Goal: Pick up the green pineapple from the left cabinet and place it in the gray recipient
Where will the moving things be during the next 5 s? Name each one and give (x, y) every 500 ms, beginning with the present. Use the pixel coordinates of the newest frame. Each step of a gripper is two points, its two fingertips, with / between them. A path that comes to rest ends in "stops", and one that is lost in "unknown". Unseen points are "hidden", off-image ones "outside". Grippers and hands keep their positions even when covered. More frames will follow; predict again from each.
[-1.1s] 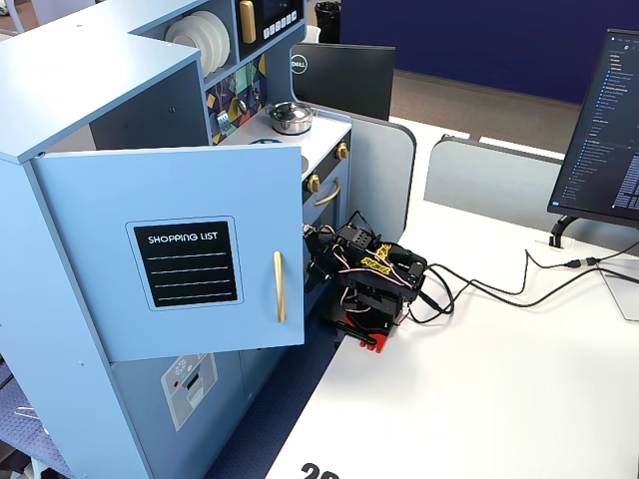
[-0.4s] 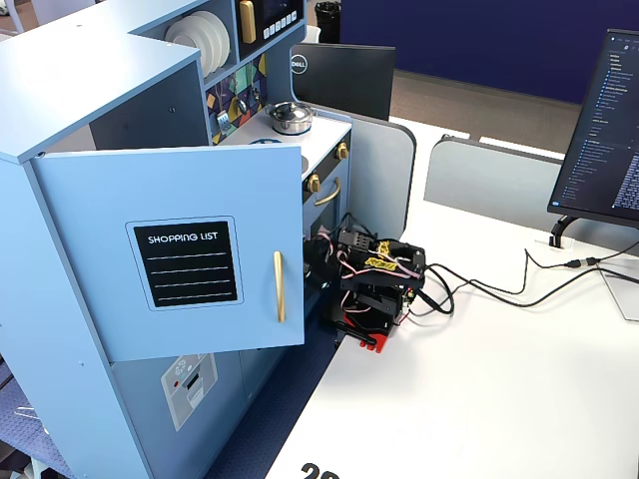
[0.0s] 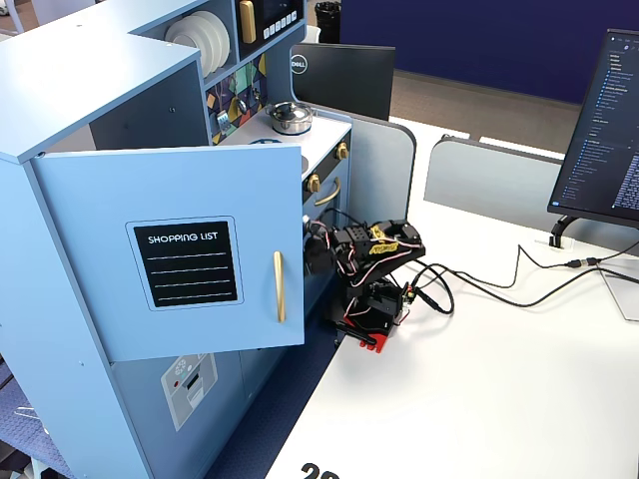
green toy pineapple: hidden hidden hidden hidden hidden hidden hidden (244, 133) (228, 141) hidden hidden
black robot gripper: (272, 286)/(272, 280) (243, 269)/(241, 258) (222, 266)/(220, 238) (212, 264)/(211, 239) (207, 252)/(209, 231) (221, 205)/(229, 186) (235, 159)/(249, 141) (229, 141)/(244, 124) (214, 155)/(229, 138) (227, 175)/(242, 159) (269, 231)/(274, 223)

